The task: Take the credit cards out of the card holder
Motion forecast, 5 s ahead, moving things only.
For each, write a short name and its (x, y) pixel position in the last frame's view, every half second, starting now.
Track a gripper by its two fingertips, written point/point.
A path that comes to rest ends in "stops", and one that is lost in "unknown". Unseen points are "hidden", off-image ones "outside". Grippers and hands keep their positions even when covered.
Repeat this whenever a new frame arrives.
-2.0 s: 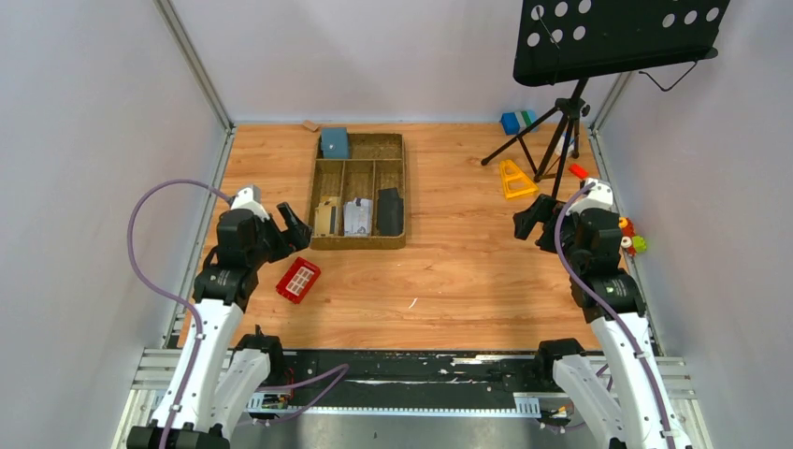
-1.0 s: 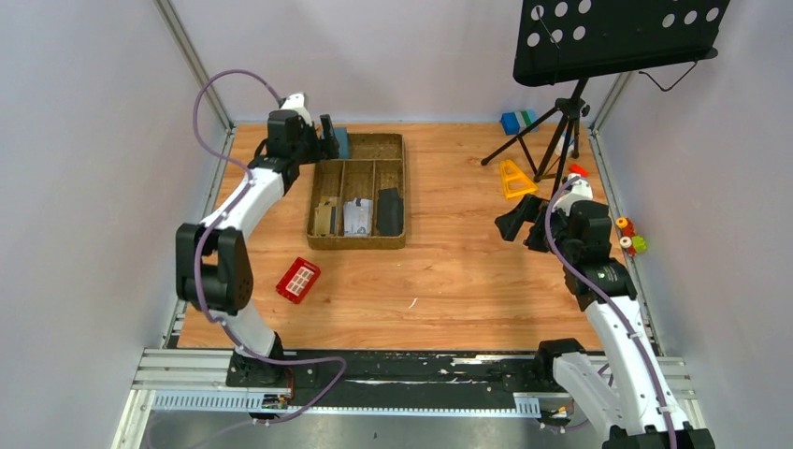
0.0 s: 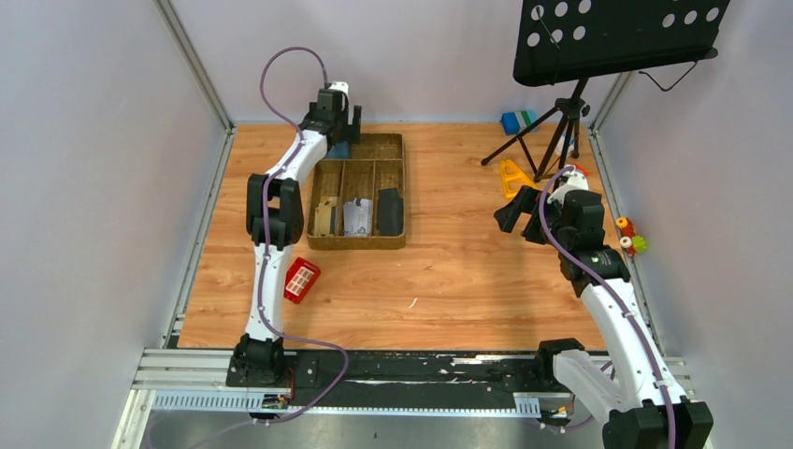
blue card holder: (335, 143) (335, 143) (336, 139) (351, 141) (411, 213) (437, 280) (471, 289) stops
robot's left gripper: (323, 133)/(351, 135) (323, 141)/(344, 143) (325, 133)/(344, 134) (331, 121)/(350, 118) (400, 189)/(420, 193) (440, 259)/(456, 273) (442, 257)/(465, 281) (393, 263)/(418, 282) (395, 274)/(417, 290) (406, 277)/(426, 292) (406, 277)/(426, 292)
robot's right gripper: (497, 213)/(530, 222) (497, 212)/(530, 221) (496, 212)/(529, 220) (485, 215)/(514, 221) (481, 224)/(509, 229) (496, 227)/(525, 238) (486, 237)/(514, 247) (471, 267)/(498, 280) (474, 293)/(497, 310) (475, 296)/(489, 308) (476, 293)/(481, 297)

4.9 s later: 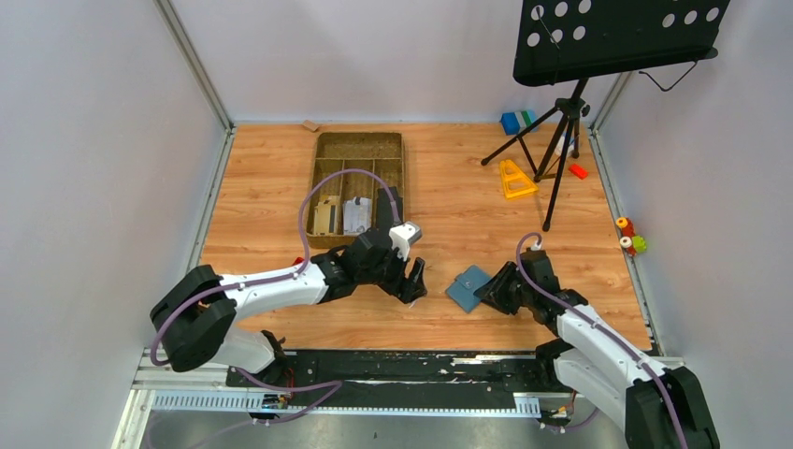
blue card holder: (471, 288) (466, 280) (458, 277) (454, 282) (455, 281) (453, 285) (452, 289) (450, 292) stops
robot's left gripper: (406, 277)/(426, 292) (405, 274)/(425, 289) (431, 268)/(450, 284) (435, 269)/(456, 285) (443, 278)/(445, 279) (417, 283)/(422, 285) (407, 282)/(426, 290) (412, 281)/(433, 292) (426, 286)/(446, 297) (429, 284)/(435, 286) (428, 287)/(428, 287)
robot's right gripper: (476, 293)/(482, 298) (475, 283)/(477, 284) (467, 280)/(468, 280) (464, 283)/(465, 283) (463, 281)/(464, 282) (463, 288)/(464, 288) (461, 290)/(462, 290) (460, 293)/(461, 293) (459, 294)/(461, 294) (459, 294)/(460, 294) (459, 296)/(467, 297)

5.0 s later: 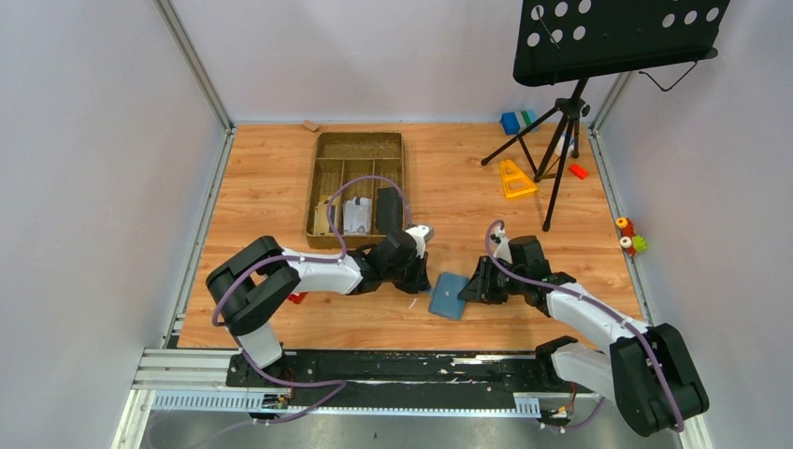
blue card holder: (449, 295) (441, 296) (441, 296) (439, 296) (440, 295) (441, 294) (437, 295) (430, 296) stops
robot's left gripper: (429, 287)/(429, 287) (423, 291)/(423, 291) (424, 289)/(424, 289) (426, 290)/(426, 290) (427, 283)/(427, 283) (427, 283)/(427, 283) (426, 282)/(426, 282) (397, 292)/(397, 292) (389, 294)/(389, 294) stops
robot's right gripper: (459, 295)/(465, 297) (457, 292)/(475, 293) (444, 293)/(462, 292) (438, 291)/(460, 291) (442, 284)/(466, 287) (450, 279)/(475, 280) (441, 300)/(461, 296) (442, 301)/(458, 299) (438, 296)/(452, 294) (417, 296)/(421, 294) (413, 308)/(414, 308)

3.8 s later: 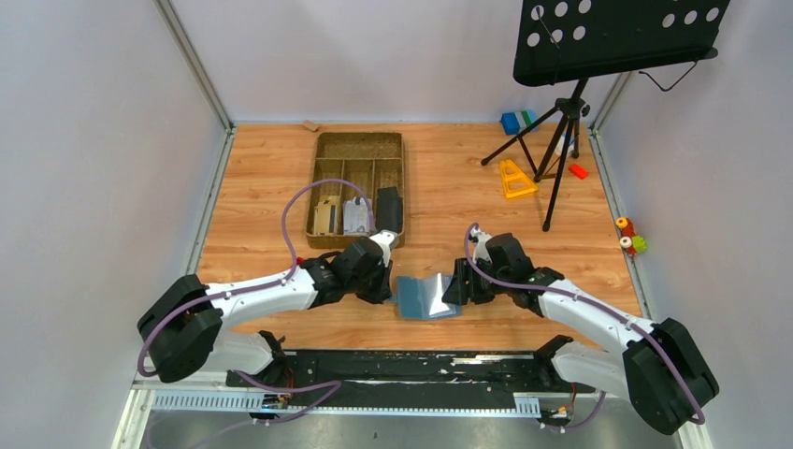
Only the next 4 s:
robot's left gripper: (389, 294)/(389, 294) (389, 297)/(389, 297) (387, 301)/(387, 301) (387, 297)/(389, 297) (380, 295)/(399, 300) (397, 297)/(411, 299) (405, 296)/(405, 296) (401, 296)/(401, 296) (397, 295)/(397, 295)
robot's right gripper: (443, 299)/(457, 297) (425, 293)/(436, 289) (414, 307)/(415, 307) (414, 305)/(415, 304) (416, 303)/(417, 302) (419, 303)/(421, 303) (425, 295)/(426, 294) (466, 285)/(467, 285) (465, 294)/(476, 295)

